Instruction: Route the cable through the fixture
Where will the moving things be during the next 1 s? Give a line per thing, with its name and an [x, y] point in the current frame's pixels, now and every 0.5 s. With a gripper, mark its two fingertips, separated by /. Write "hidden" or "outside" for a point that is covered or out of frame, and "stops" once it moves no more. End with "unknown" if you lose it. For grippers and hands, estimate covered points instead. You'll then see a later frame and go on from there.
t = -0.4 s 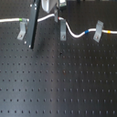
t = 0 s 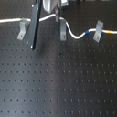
white cable with colored bands: [61, 21] [61, 16] [59, 16]
robot gripper: [57, 22]/[58, 19] [57, 16]/[57, 12] [54, 16]/[54, 13]

